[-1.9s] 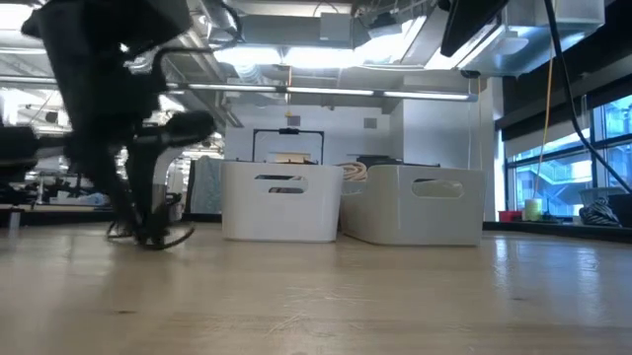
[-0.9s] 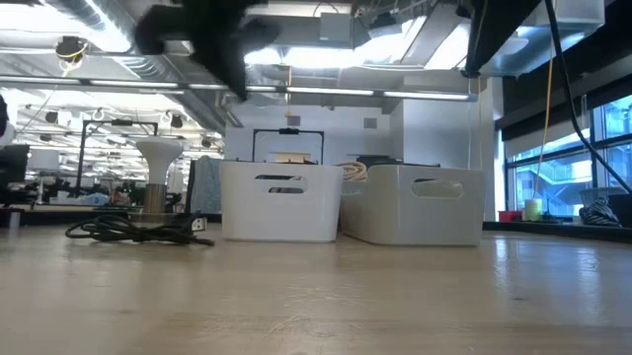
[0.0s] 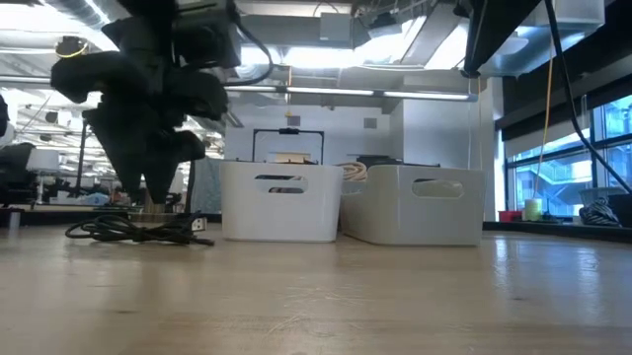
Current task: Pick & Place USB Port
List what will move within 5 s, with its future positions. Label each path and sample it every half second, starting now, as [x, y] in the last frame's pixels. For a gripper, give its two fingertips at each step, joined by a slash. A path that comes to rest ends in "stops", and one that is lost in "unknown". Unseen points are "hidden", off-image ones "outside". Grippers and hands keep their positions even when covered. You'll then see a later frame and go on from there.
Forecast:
black coiled USB cable: [140, 229] [140, 229] [139, 216] [135, 153] [177, 48] [199, 1] [201, 0] hidden hidden hidden hidden
robot's left gripper: [157, 202]/[132, 190] [151, 224]/[123, 214] [144, 247]/[130, 247] [118, 196]/[115, 196] outside outside outside outside outside outside [233, 1]/outside
robot's right gripper: [478, 64]/[469, 72] [477, 64]/[469, 71] [477, 64]/[469, 71] [478, 64]/[469, 71] [406, 28]/[402, 38] outside outside outside outside outside [348, 18]/[350, 20]

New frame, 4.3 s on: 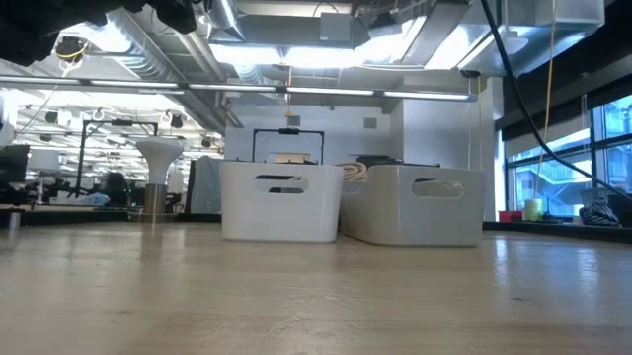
black coiled USB cable: hidden hidden [381, 113] [391, 145] hidden hidden hidden hidden hidden hidden hidden
robot's left gripper: outside outside [235, 3]/outside stops
robot's right gripper: outside outside [376, 71]/[378, 73] [374, 146]/[376, 147] [396, 206]/[398, 207] [385, 204]/[394, 209] [376, 137]/[391, 146] [416, 29]/[418, 49] [434, 64]/[434, 64] [474, 78]/[474, 78] [499, 76]/[499, 76]

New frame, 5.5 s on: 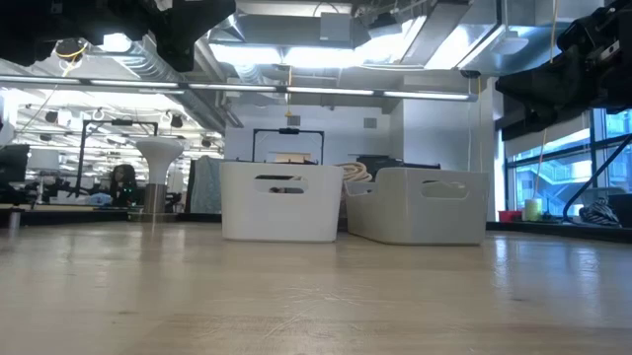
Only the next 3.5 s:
robot's left gripper: [234, 5]/outside [230, 2]/outside [207, 18]/outside [181, 39]/[160, 13] [168, 57]/[145, 36] [169, 67]/[149, 49] stops

